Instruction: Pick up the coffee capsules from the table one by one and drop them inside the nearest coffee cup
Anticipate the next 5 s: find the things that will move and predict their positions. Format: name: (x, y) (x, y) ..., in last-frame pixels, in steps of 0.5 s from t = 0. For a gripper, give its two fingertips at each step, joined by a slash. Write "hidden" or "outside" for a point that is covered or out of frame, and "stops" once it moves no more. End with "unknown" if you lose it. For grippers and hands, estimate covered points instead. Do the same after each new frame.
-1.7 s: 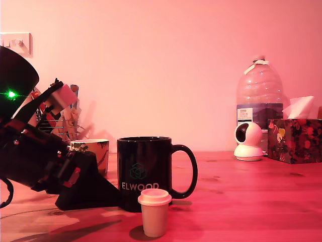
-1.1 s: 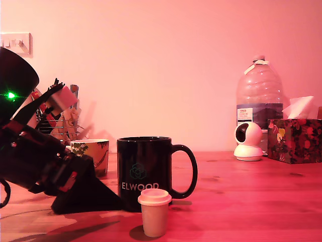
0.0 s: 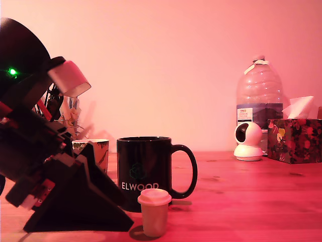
white cup-shaped coffee capsule: (154, 212) (154, 212) (154, 212) (155, 213) (156, 215) (161, 208) (157, 189) (144, 139) (133, 103) (139, 102) (143, 118)
gripper: (126, 204)/(132, 224) (140, 193)/(148, 209) (156, 195)/(165, 212) (162, 203)/(171, 223) (160, 215)/(165, 230) (164, 215)/(168, 224) (160, 195)/(164, 202) (148, 125)/(153, 127) (132, 101)/(139, 99) (136, 118)/(145, 115) (140, 126)/(149, 124)

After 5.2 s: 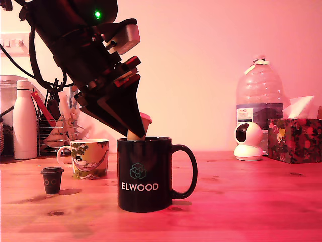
gripper: (135, 137)/(144, 135) (134, 137)/(143, 136) (132, 130)/(154, 129) (123, 80)/(134, 77) (99, 104)/(99, 103) (54, 132)/(54, 132) (15, 148)/(15, 148) (7, 143)/(26, 140) (4, 149)/(42, 145) (6, 157)/(44, 154) (23, 180)/(58, 179)

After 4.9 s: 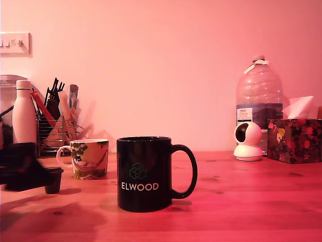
black cup-shaped coffee capsule: (52, 180) (52, 180) (52, 180) (52, 176) (53, 157) (61, 137) (69, 124) (75, 113) (81, 109) (84, 114) (81, 122)
gripper: (15, 182)/(51, 181) (34, 188)/(67, 187) (45, 184)/(74, 183) (56, 182)/(66, 182) (60, 175)/(69, 174) (64, 142)/(72, 140) (75, 134)/(83, 132) (80, 119)/(88, 117) (83, 114)/(91, 111) (86, 120)/(94, 118) (82, 132)/(90, 131)

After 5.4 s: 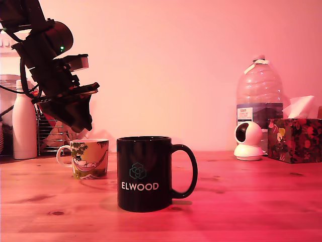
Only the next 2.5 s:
gripper: (83, 131)/(91, 130) (84, 122)/(104, 121) (90, 123)/(99, 122) (84, 107)/(85, 107) (48, 113)/(48, 113) (11, 126)/(12, 126)

